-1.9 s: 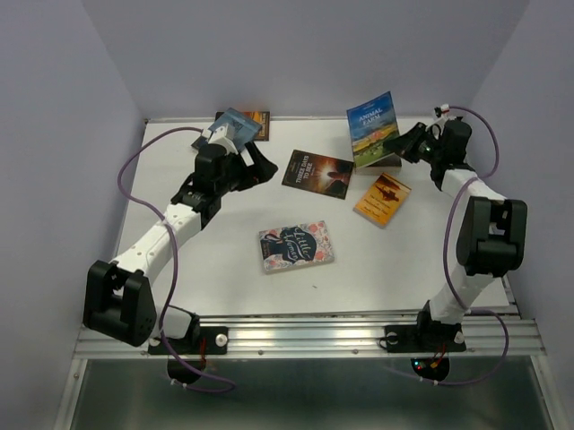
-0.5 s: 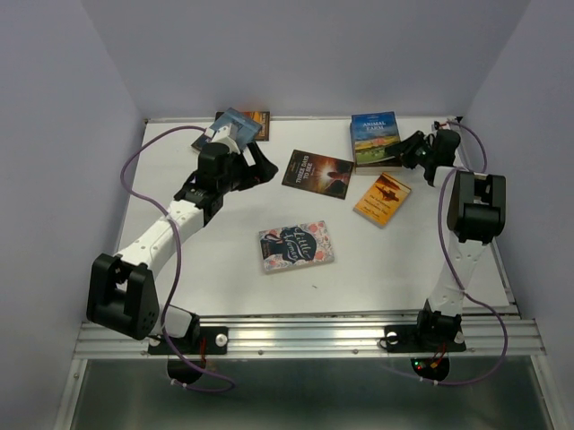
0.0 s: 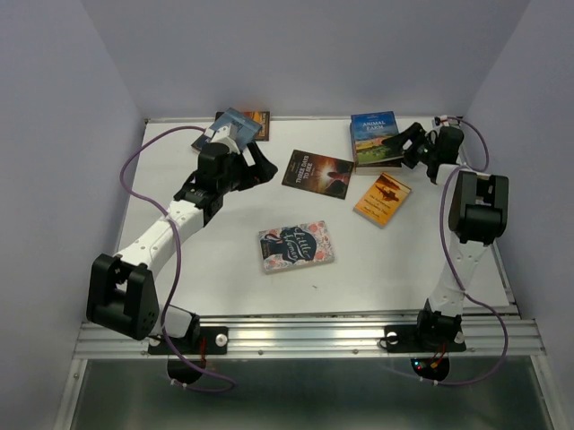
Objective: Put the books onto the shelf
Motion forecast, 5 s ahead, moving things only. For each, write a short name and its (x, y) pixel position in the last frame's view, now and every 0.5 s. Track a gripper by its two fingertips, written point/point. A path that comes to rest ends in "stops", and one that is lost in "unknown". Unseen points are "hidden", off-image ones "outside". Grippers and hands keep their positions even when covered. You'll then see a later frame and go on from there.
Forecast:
dark Three Days to See book: (317, 174) (317, 174) (317, 174) (317, 174) (318, 174) (318, 174) (319, 176) (312, 183) (304, 184) (297, 184) (298, 185)
robot's left gripper: (252, 175)/(276, 168) (252, 175)/(276, 168) (254, 183)/(278, 176) (258, 205)/(281, 199) (274, 187)/(294, 179) (283, 187)/(303, 178) (283, 181)/(302, 171) (278, 179)/(291, 172) (273, 180)/(278, 177) stops
robot's right gripper: (385, 142)/(395, 154) (391, 152)/(406, 164) (391, 161)/(411, 172) (347, 199)/(368, 208) (327, 157)/(350, 159) (316, 152)/(337, 151) (314, 165)/(335, 163) (312, 175)/(332, 181) (312, 178)/(321, 184) (307, 170)/(312, 174) (310, 180)/(310, 180)

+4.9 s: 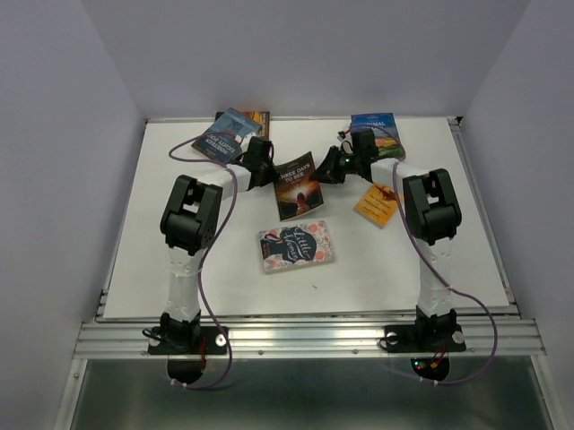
dark Three Days to See book: (298, 186) (298, 182) (327, 167) (357, 152) (381, 140) stops
robot's left gripper: (272, 180)/(278, 177) (259, 183)/(279, 173) (237, 141)/(261, 127) (229, 149)/(254, 138) (230, 147)/(255, 137) (231, 149)/(256, 141) (235, 155)/(260, 149) stops
robot's right gripper: (308, 179)/(309, 180) (311, 174)/(312, 174) (347, 138)/(348, 139) (398, 120)/(398, 121) (397, 137)/(398, 138) (399, 134)/(400, 135) (396, 133)/(398, 136) (388, 133)/(399, 143) (406, 111)/(425, 120) (417, 129)/(440, 137) (408, 138)/(430, 145)

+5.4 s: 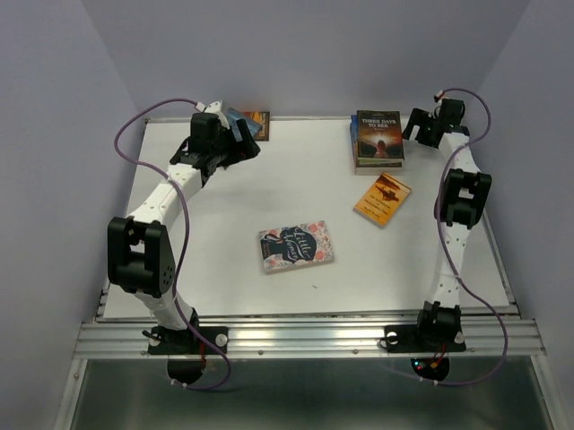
blue Nineteen Eighty-Four book: (227, 138) (227, 138) (227, 138) (227, 138) (227, 138) (227, 138) (231, 139) (262, 152) (276, 161) (281, 166) (287, 172)
brown and amber book: (242, 126) (242, 126) (242, 126) (242, 126) (242, 126) (242, 126) (243, 126) (267, 135) (275, 138) stops
robot's left gripper: (233, 155)/(258, 149) (235, 158)/(259, 151) (237, 163)/(261, 156) (238, 162)/(262, 156) (215, 129)/(240, 123) (192, 118)/(212, 108) (213, 132)/(229, 121) (244, 144)/(251, 142) (266, 185)/(270, 185) (223, 169)/(246, 160) (189, 164)/(213, 150)
robot's right gripper: (401, 136)/(423, 143) (402, 134)/(424, 140) (399, 123)/(421, 129) (399, 119)/(421, 126) (414, 113)/(439, 121) (399, 127)/(425, 135) (386, 135)/(411, 143) (387, 147)/(412, 155) (361, 159)/(386, 161) (294, 193)/(318, 183) (275, 200)/(296, 183)

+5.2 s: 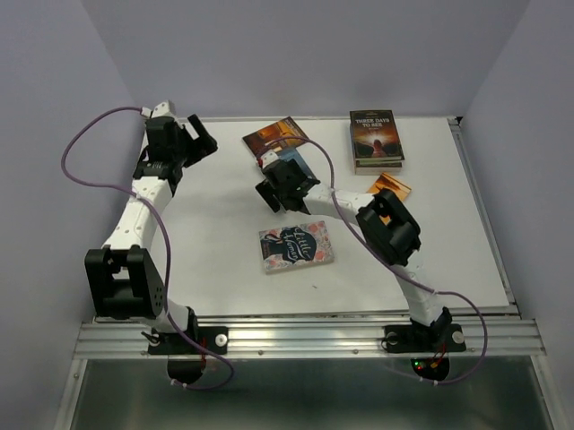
blue Nineteen Eighty-Four book: (289, 174) (304, 172) (309, 171) (310, 174) (312, 180) (313, 192) (310, 192) (307, 187) (306, 185) (309, 190) (318, 179)
robot's left gripper: (190, 153)/(215, 141) (246, 118)/(271, 120) (295, 129)/(314, 136) (295, 141)/(315, 144) (297, 151)/(318, 156) (285, 181)/(302, 184) (284, 193)/(293, 194) (283, 197)/(290, 197) (283, 197)/(290, 197) (284, 197)/(290, 197) (268, 180)/(291, 177)
robot's right gripper: (281, 198)/(303, 182) (323, 196)/(349, 187) (319, 201)/(346, 198) (317, 196)/(343, 197) (320, 203)/(346, 206) (315, 202)/(339, 212) (316, 192)/(335, 208) (321, 180)/(326, 187) (316, 180)/(322, 185) (322, 190)/(325, 192) (327, 178)/(330, 179)

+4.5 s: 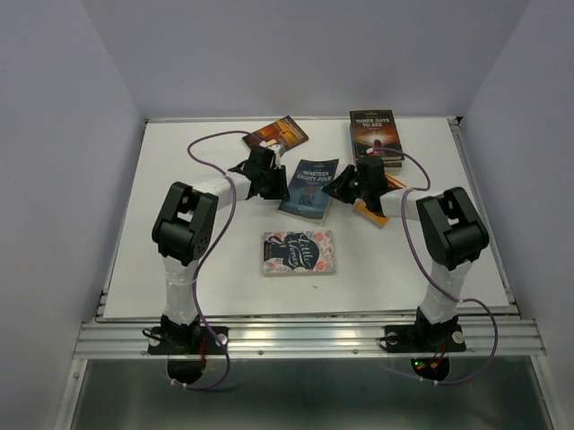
blue Nineteen Eighty-Four book: (309, 190) (317, 179) (342, 153) (366, 126) (374, 126) (372, 133) stops
robot's left gripper: (284, 197)/(290, 197) (266, 175)/(289, 172) (250, 148)/(274, 144) (252, 153)/(276, 148) (250, 151)/(274, 146) (249, 155)/(273, 151) (249, 161)/(273, 158) (248, 163)/(273, 159) (245, 165)/(269, 161) stops
robot's right gripper: (322, 190)/(325, 192) (328, 175)/(331, 176) (358, 143)/(361, 144) (395, 103)/(398, 104) (382, 131)/(384, 132) (387, 124)/(389, 126) (385, 127)/(394, 132) (385, 119)/(410, 123) (334, 142)/(359, 133) (352, 148)/(378, 138) (354, 151)/(379, 141)

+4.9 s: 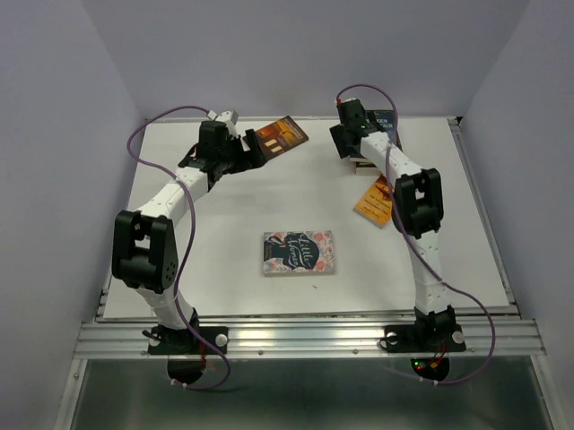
brown and amber book: (275, 140) (275, 140) (275, 140) (275, 140) (275, 140) (275, 140) (275, 140) (277, 141) (286, 146) (294, 151) (290, 174)
robot's left gripper: (242, 164)/(266, 159) (243, 164)/(267, 160) (244, 164)/(267, 160) (244, 164)/(267, 160) (243, 164)/(267, 160) (249, 134)/(272, 133) (254, 135)/(275, 131) (251, 129)/(271, 121) (257, 132)/(277, 124) (274, 149)/(297, 151) (272, 169)/(291, 177)
robot's right gripper: (354, 151)/(379, 141) (354, 149)/(380, 138) (354, 151)/(380, 141) (358, 152)/(384, 141) (359, 152)/(385, 142) (349, 142)/(376, 133) (347, 143)/(377, 138) (346, 150)/(375, 146) (347, 155)/(376, 152) (346, 159)/(375, 157) (345, 167)/(373, 165)

